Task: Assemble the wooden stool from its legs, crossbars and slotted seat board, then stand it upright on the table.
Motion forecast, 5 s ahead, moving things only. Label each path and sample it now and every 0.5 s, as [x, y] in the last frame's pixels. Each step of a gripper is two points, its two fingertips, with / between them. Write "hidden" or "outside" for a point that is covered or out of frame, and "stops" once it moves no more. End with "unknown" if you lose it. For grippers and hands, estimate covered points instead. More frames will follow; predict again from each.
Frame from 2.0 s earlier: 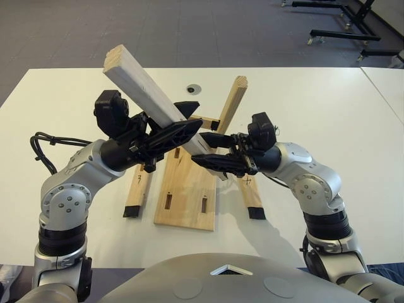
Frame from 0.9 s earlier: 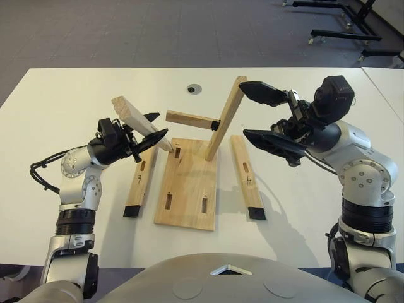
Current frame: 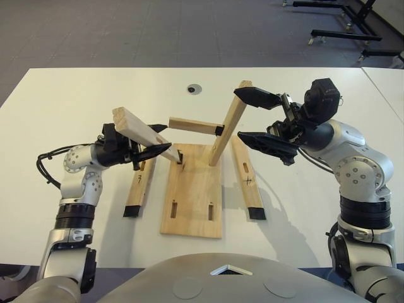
wooden stool leg: [145, 134] [145, 145] [153, 148] [158, 148] [157, 147] [161, 144] [170, 145] stops
wooden stool leg marked 2: [231, 122] [234, 133] [241, 134] [240, 136] [238, 137] [239, 138] [244, 138] stops
slotted wooden seat board: [193, 191] [205, 205] [213, 208] [211, 209] stops
wooden crossbar with black tip: [196, 126] [197, 141] [204, 145] [202, 147] [201, 147] [201, 148] [205, 148] stops
left gripper: [168, 126]/[172, 144] [169, 139]/[170, 156] [176, 143]/[179, 161] [178, 143]/[183, 163] [177, 141]/[182, 160] [183, 141]/[184, 156] [190, 143]/[191, 159] stops
right gripper: [234, 92]/[237, 134] [235, 89]/[238, 131] [238, 78]/[242, 121] [236, 84]/[241, 125] [234, 88]/[239, 128] [226, 96]/[232, 139] [211, 109]/[218, 153] [214, 66]/[223, 134] [175, 67]/[177, 133] [174, 85]/[175, 138] [180, 95]/[188, 141]

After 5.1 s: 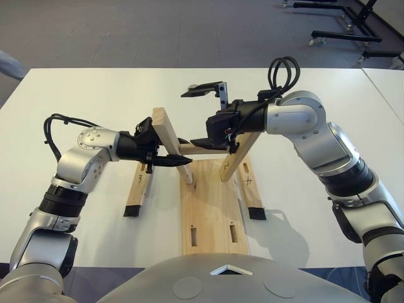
wooden stool leg: [172, 145] [172, 146] [173, 146] [171, 145] [167, 148] [166, 150] [164, 150] [161, 150] [158, 145] stops
wooden stool leg marked 2: [246, 139] [247, 140] [247, 140] [247, 140] [245, 142] [243, 145] [242, 145] [238, 145] [233, 143] stops
slotted wooden seat board: [211, 211] [212, 212] [212, 212] [209, 212] [207, 215] [206, 216] [205, 216] [202, 216] [198, 213] stops
wooden crossbar with black tip: [206, 148] [208, 150] [208, 151] [207, 151] [205, 154] [203, 156] [202, 157] [199, 157] [195, 153] stops
left gripper: [191, 143]/[193, 160] [192, 146]/[193, 162] [193, 146]/[193, 162] [191, 146]/[190, 162] [188, 149]/[188, 165] [187, 151]/[186, 168] [186, 151]/[185, 167] [185, 151]/[185, 175] [172, 134]/[177, 163] [63, 34]/[75, 53] [90, 28]/[105, 39]
right gripper: [181, 96]/[190, 141] [184, 101]/[196, 144] [181, 106]/[196, 146] [245, 28]/[223, 83] [272, 69]/[257, 111] [262, 100]/[258, 136] [251, 107]/[250, 145] [246, 108]/[245, 147] [258, 104]/[253, 143] [278, 38]/[270, 82] [248, 58]/[243, 106]

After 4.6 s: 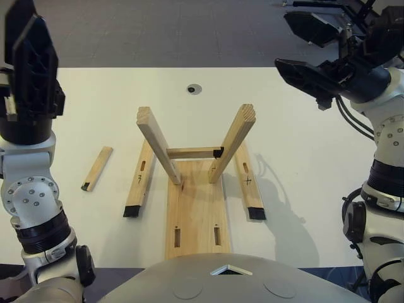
wooden stool leg: [158, 145] [158, 146] [158, 145] [155, 140] [154, 130] [153, 121] [155, 115] stops
wooden stool leg marked 2: [232, 143] [233, 143] [233, 143] [231, 138] [227, 126] [224, 116] [223, 113] stops
slotted wooden seat board: [197, 212] [197, 212] [197, 212] [195, 207] [197, 196] [197, 186] [191, 180] stops
wooden crossbar with black tip: [194, 153] [195, 154] [195, 154] [192, 148] [190, 137] [189, 128] [189, 122] stops
wooden crossbar with black tip: [97, 169] hidden hidden hidden hidden [97, 169] hidden [97, 169] [97, 169] [97, 169] [107, 166]
left gripper: [25, 0]/[39, 16] [113, 38]/[129, 47] [178, 57]/[196, 60] [161, 24]/[178, 26] [172, 92]/[181, 99] [175, 144]/[179, 155] [142, 133]/[157, 142] [84, 143]/[107, 143] [85, 158]/[109, 161] [84, 175]/[107, 177] [98, 172]/[110, 175]
right gripper: [284, 15]/[275, 61] [234, 74]/[231, 123] [198, 111]/[198, 164] [213, 77]/[209, 135] [208, 118]/[202, 156] [208, 147]/[202, 171] [230, 137]/[229, 162] [242, 139]/[239, 162] [239, 153]/[235, 175] [247, 145]/[242, 166] [245, 143]/[240, 165]

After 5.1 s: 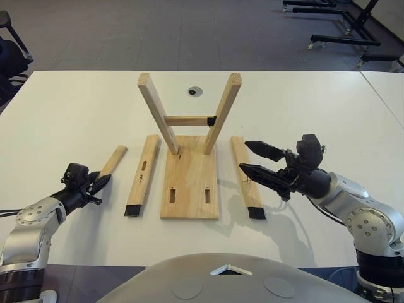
wooden crossbar with black tip: [109, 166] [103, 45] [212, 52] [214, 53] [215, 55] [223, 70] [241, 104] [258, 138] [258, 151] [257, 155] [261, 155]
left gripper: [101, 171]/[111, 175] [88, 62]/[105, 71] [189, 58]/[201, 76] [188, 61]/[200, 80] [186, 63]/[199, 83] [169, 58]/[185, 77] [129, 42]/[154, 59] [89, 26]/[122, 41] [88, 23]/[121, 40] [97, 26]/[128, 44] [102, 28]/[133, 47]
right gripper: [244, 143]/[239, 165] [254, 85]/[251, 80] [237, 9]/[244, 0] [235, 10]/[237, 1] [233, 11]/[231, 3] [237, 28]/[231, 22] [249, 71]/[243, 68] [261, 113]/[255, 114] [260, 128]/[254, 129] [261, 131]/[254, 133] [266, 131]/[260, 133]

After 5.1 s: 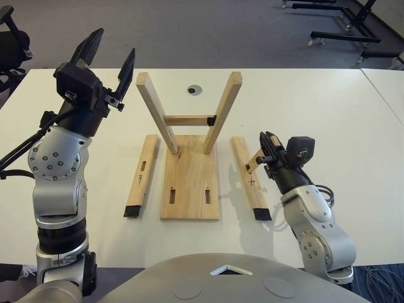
wooden crossbar with black tip: [261, 155] [260, 155] [272, 145] [281, 146] [282, 146] [278, 140] [279, 138] [278, 139] stops
wooden stool leg marked 4: [251, 179] [251, 178] [268, 169] [274, 169] [276, 169] [273, 164] [270, 162] stops
left gripper: [103, 28]/[134, 47] [107, 29]/[138, 51] [115, 42]/[145, 61] [109, 49]/[140, 64] [107, 51]/[139, 66] [105, 48]/[137, 63] [105, 45]/[137, 61] [104, 45]/[136, 60] [106, 46]/[138, 62] [104, 48]/[136, 63] [102, 50]/[135, 64]
right gripper: [267, 131]/[261, 133] [263, 132]/[258, 133] [271, 123]/[265, 125] [281, 124]/[276, 126] [280, 131]/[273, 133] [286, 97]/[268, 103] [301, 22]/[277, 32] [286, 55]/[264, 63] [287, 78]/[267, 85] [308, 62]/[288, 64] [295, 106]/[275, 111]

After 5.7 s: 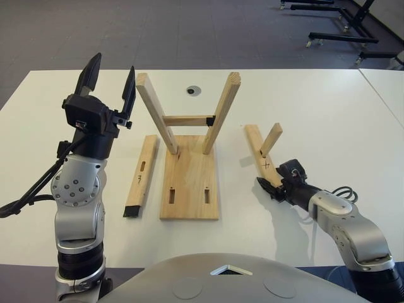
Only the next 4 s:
wooden crossbar with black tip: [271, 140] [284, 138] [296, 1] [222, 1] [229, 5] [230, 16] [229, 27] [202, 29] [172, 79]
wooden stool leg marked 4: [264, 162] [272, 159] [278, 25] [213, 39] [204, 45] [172, 56] [146, 63] [123, 66] [100, 95]
left gripper: [100, 52]/[133, 66] [83, 42]/[117, 54] [130, 24]/[142, 34] [184, 13]/[184, 31] [169, 30]/[171, 30] [171, 26]/[168, 19] [182, 24]/[177, 33] [163, 28]/[157, 41] [146, 76]/[146, 95]
right gripper: [276, 169]/[257, 177] [287, 166]/[271, 170] [288, 39]/[268, 44] [227, 42]/[208, 60] [222, 52]/[204, 74] [202, 74]/[187, 100] [188, 90]/[176, 117] [204, 82]/[196, 116] [277, 30]/[281, 66]

